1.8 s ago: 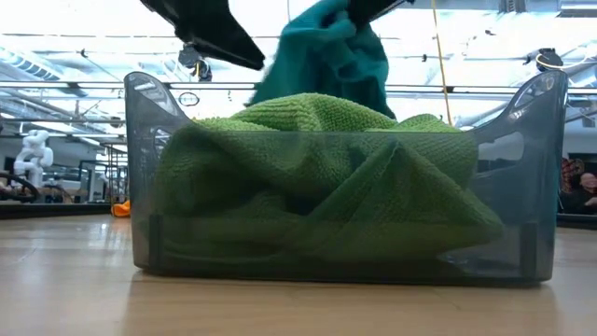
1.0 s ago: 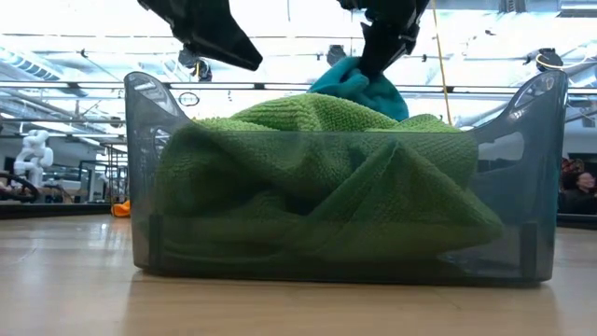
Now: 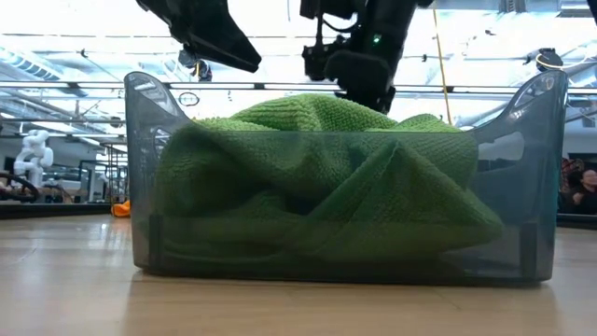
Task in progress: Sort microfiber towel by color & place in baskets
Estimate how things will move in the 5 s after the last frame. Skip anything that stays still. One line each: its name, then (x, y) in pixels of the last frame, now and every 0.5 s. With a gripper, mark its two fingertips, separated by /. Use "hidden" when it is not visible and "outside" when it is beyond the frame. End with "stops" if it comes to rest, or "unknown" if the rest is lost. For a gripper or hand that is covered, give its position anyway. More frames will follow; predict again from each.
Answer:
robot's left gripper: (256, 66)/(258, 59) (256, 66)/(258, 58) (255, 65)/(257, 57) (249, 61)/(248, 52) (249, 61)/(249, 52) (247, 63)/(247, 54) (249, 60)/(250, 51) (249, 61)/(251, 50) (245, 66)/(247, 54) (247, 76)/(249, 66) (247, 76)/(250, 66)
robot's right gripper: (345, 154)/(345, 154) (332, 174)/(334, 175) (334, 187)/(337, 187) (338, 215)/(341, 215) (342, 196)/(352, 196) (391, 81)/(403, 94) outside/(588, 7) outside outside outside outside

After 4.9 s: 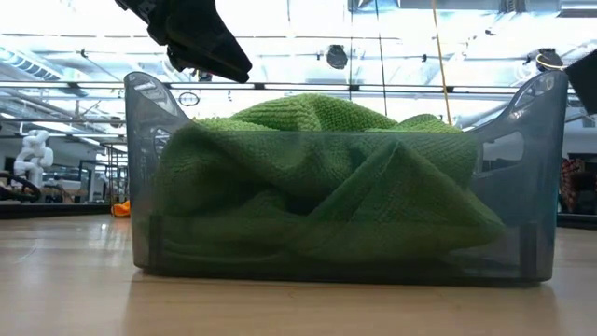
teal microfiber towel: hidden (562, 21) (464, 10) (377, 17) (350, 51) (357, 83) (341, 99) (345, 133) hidden hidden hidden
robot's left gripper: (247, 76)/(249, 66) (259, 61)/(261, 50) outside outside outside (290, 31)/(294, 21) (276, 63)/(279, 58) (275, 54)/(278, 48) (274, 59)/(278, 54) (271, 65)/(274, 60) (270, 67)/(272, 63)
robot's right gripper: outside outside outside outside (337, 26)/(337, 26) (344, 59)/(344, 59) (329, 76)/(329, 77) (341, 121)/(341, 121) (342, 168)/(342, 168) (334, 188)/(333, 188) (328, 156)/(328, 160)

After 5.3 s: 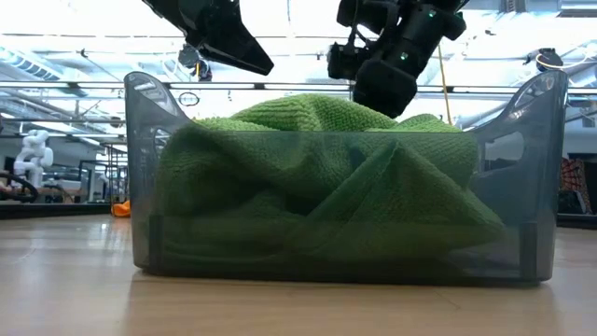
robot's left gripper: (268, 69)/(271, 65) (268, 70)/(270, 66) (265, 73)/(268, 69) (276, 45)/(279, 41) outside (255, 9)/(255, 8) (229, 24)/(229, 23) (202, 40)/(201, 39) (192, 43)/(191, 42) (190, 54)/(189, 53) (181, 75)/(180, 74)
robot's right gripper: (342, 155)/(343, 156) (344, 183)/(344, 183) (314, 190)/(314, 190) (318, 83)/(318, 83) (391, 19)/(391, 19) (417, 38)/(417, 38) (423, 49)/(423, 49) (434, 69)/(434, 69) (457, 84)/(457, 84) (473, 88)/(473, 88) (474, 89)/(474, 89)

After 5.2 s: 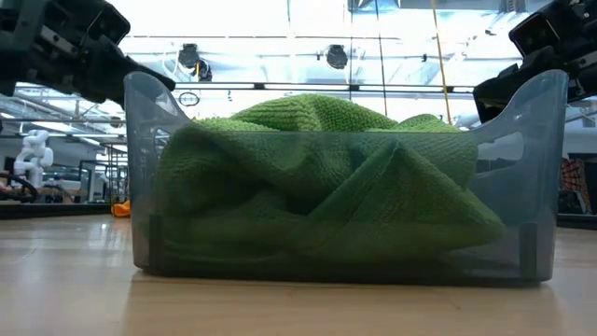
robot's left gripper: (174, 81)/(173, 80) (159, 87)/(158, 86) (152, 80)/(151, 79) (152, 80)/(151, 79) (148, 69)/(148, 69) (139, 73)/(139, 73) (137, 71)/(137, 71) (132, 70)/(132, 70) (142, 80)/(142, 80) (142, 80)/(140, 78) (144, 76)/(141, 74)
robot's right gripper: (475, 92)/(475, 92) (478, 102)/(478, 102) (488, 97)/(488, 97) (490, 96)/(490, 96) (499, 67)/(499, 67) (487, 65)/(487, 65) (494, 71)/(494, 71) stops

